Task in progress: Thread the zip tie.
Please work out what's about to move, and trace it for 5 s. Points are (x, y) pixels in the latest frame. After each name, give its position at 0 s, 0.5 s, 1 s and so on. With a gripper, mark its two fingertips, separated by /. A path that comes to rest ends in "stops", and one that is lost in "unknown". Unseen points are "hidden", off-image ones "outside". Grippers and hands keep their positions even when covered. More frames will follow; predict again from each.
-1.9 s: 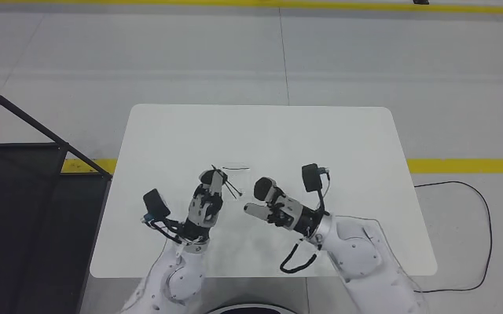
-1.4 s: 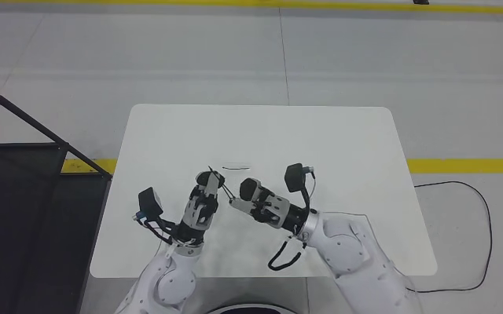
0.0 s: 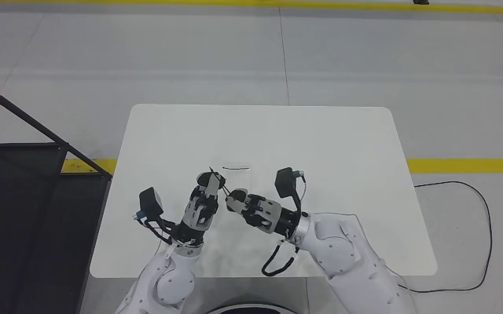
black zip tie: (222, 186) (222, 185) (226, 181) (232, 204) (237, 214) (235, 223) (240, 217) (237, 206) (235, 206) stops
robot's left gripper: (216, 171)/(216, 172) (216, 171)/(216, 171) (201, 167)/(216, 189) (197, 164)/(198, 180) (204, 169)/(194, 184) (221, 178)/(207, 182) (219, 187)/(203, 189) (220, 187)/(208, 189) (220, 187)/(212, 189) (220, 188)/(214, 189) (218, 190)/(218, 190)
robot's right gripper: (226, 198)/(226, 198) (226, 199)/(226, 198) (235, 193)/(235, 193) (243, 215)/(243, 214) (251, 223)/(251, 223) (251, 233)/(251, 232) (257, 228)/(257, 228) (252, 217)/(252, 217) stops

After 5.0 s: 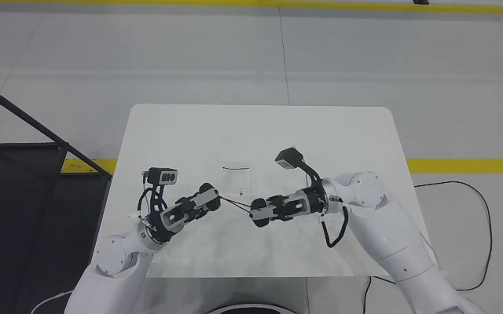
black zip tie: (234, 203) (239, 202) (244, 202) (246, 199) (240, 205) (237, 201) (236, 199) stops
robot's left gripper: (218, 190)/(218, 190) (214, 186)/(214, 186) (213, 187)/(213, 187) (213, 187)/(213, 187) (212, 183)/(198, 185) (213, 186)/(199, 188) (213, 186)/(200, 188) (212, 186)/(201, 187) (211, 185)/(203, 186) (207, 185)/(206, 185) (204, 184)/(204, 184)
robot's right gripper: (250, 215)/(250, 215) (259, 217)/(259, 217) (276, 217)/(276, 217) (281, 220)/(280, 220) (270, 224)/(270, 224) (268, 219)/(268, 219) (266, 214)/(266, 214) (265, 214)/(264, 214) (262, 216)/(262, 216) (262, 217)/(262, 217) (274, 208)/(273, 208)

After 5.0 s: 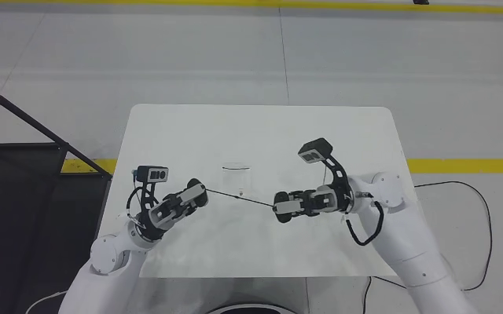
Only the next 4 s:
black zip tie: (237, 197) (237, 203) (230, 206) (239, 177) (246, 168) (247, 170) (243, 173) (238, 176) (235, 177)
robot's left gripper: (204, 184)/(204, 184) (207, 185)/(206, 186) (209, 181)/(179, 186) (176, 172)/(149, 179) stops
robot's right gripper: (274, 208)/(273, 208) (273, 217)/(273, 217) (264, 215)/(264, 215) (263, 186)/(264, 186) (263, 175)/(263, 175) (261, 185)/(261, 185) (258, 191)/(259, 191) (247, 192)/(264, 186) (265, 183)/(297, 162)

